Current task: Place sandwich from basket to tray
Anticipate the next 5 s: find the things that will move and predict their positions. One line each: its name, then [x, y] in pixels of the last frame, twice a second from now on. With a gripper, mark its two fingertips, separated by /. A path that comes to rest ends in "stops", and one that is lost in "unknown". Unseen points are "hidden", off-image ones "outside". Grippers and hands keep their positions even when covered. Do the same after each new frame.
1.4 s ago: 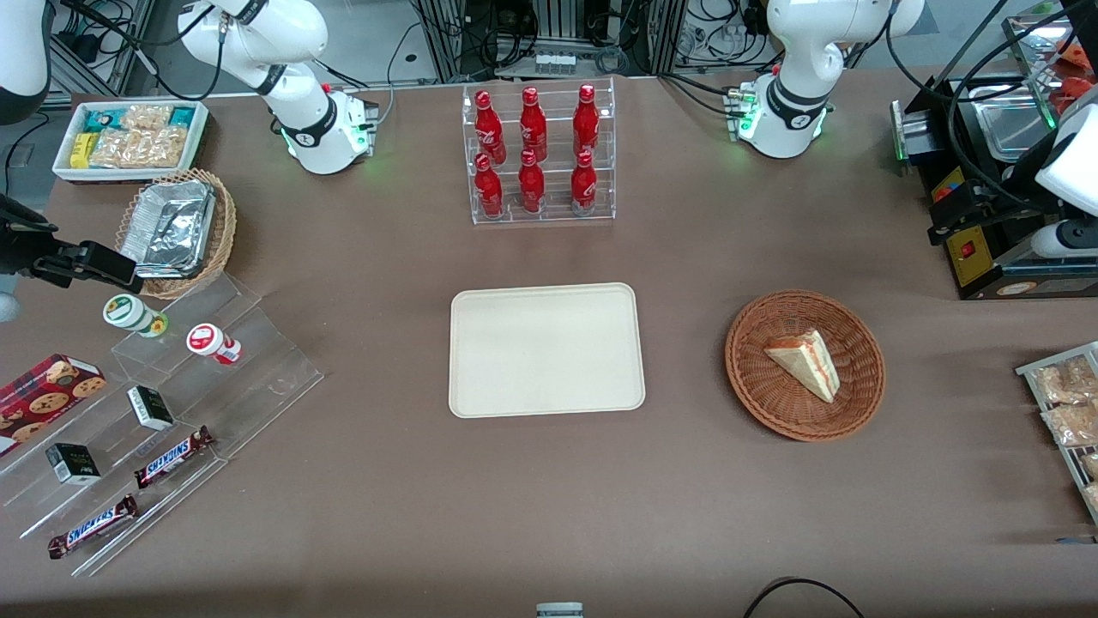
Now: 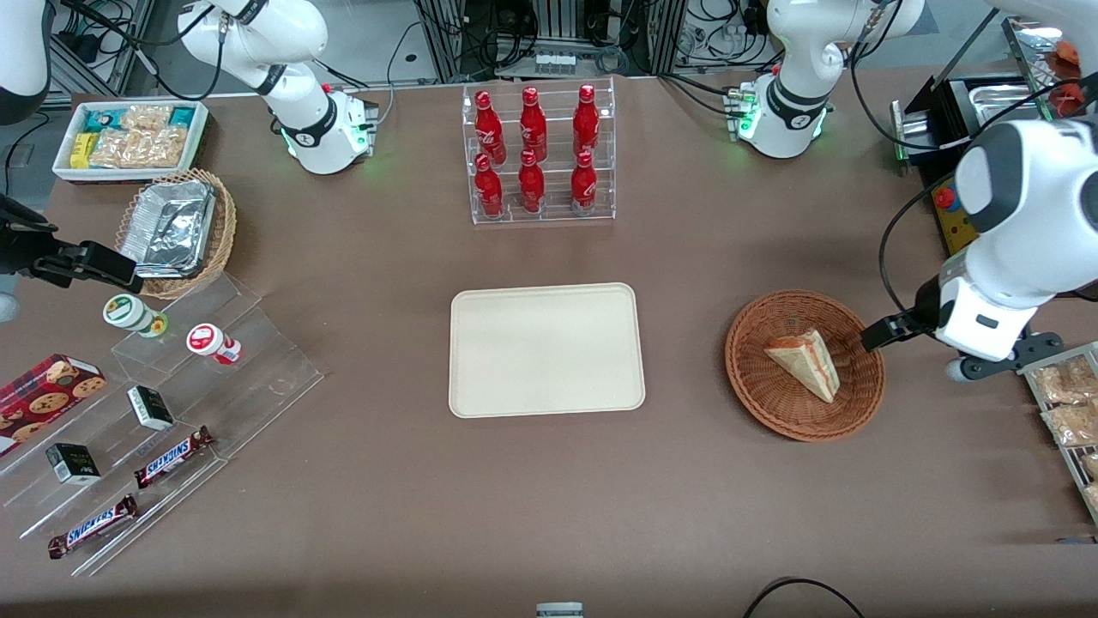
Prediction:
triangular sandwich: [806, 364] [806, 364] [806, 364] [806, 364] [806, 364] [806, 363] [806, 361] [806, 358] [751, 355] [657, 352] [612, 349]
gripper: [868, 347]/[921, 328] [821, 356]/[863, 332] [808, 351]/[847, 327] [798, 357]/[836, 334] [792, 359]/[829, 336] [789, 361]/[823, 340] [799, 357]/[811, 350] [813, 347]/[825, 341] [758, 334]/[767, 332] [652, 325]/[661, 325] [582, 326]/[590, 327]

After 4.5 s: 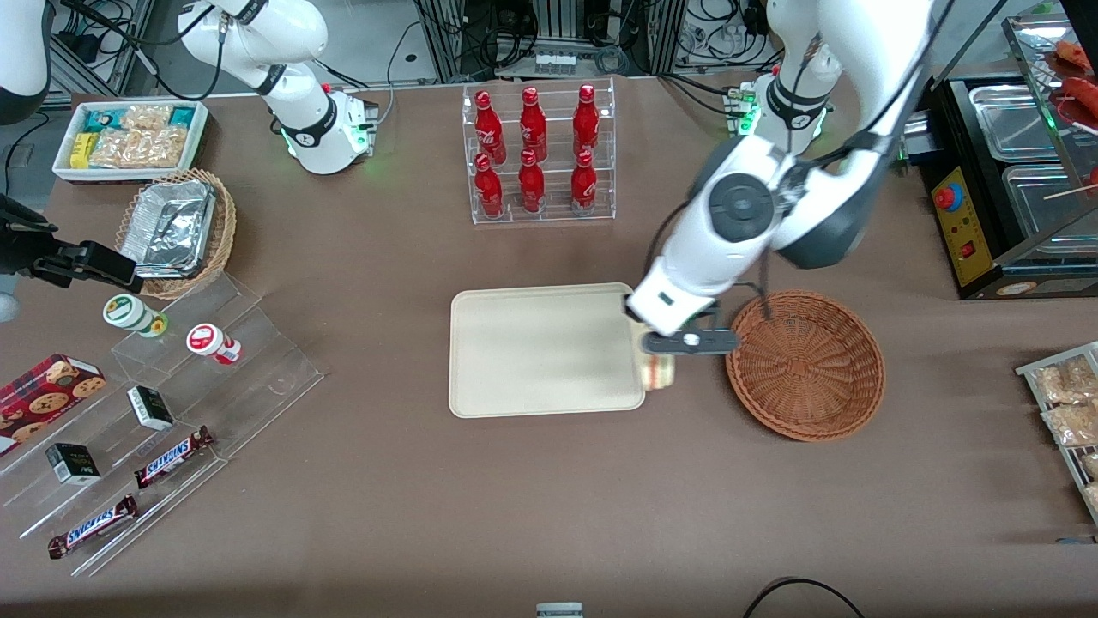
triangular sandwich: [655, 352] [611, 349] [568, 347] [541, 345] stops
gripper: [650, 325]/[659, 325] [581, 326]/[589, 327] [543, 327]/[550, 327] [540, 328]/[547, 329] [527, 328]/[559, 330] [524, 332]/[572, 330] [601, 352]/[656, 337] [695, 346]/[756, 330] [780, 319]/[848, 307] [883, 284]/[955, 281] [933, 257]/[1007, 258]

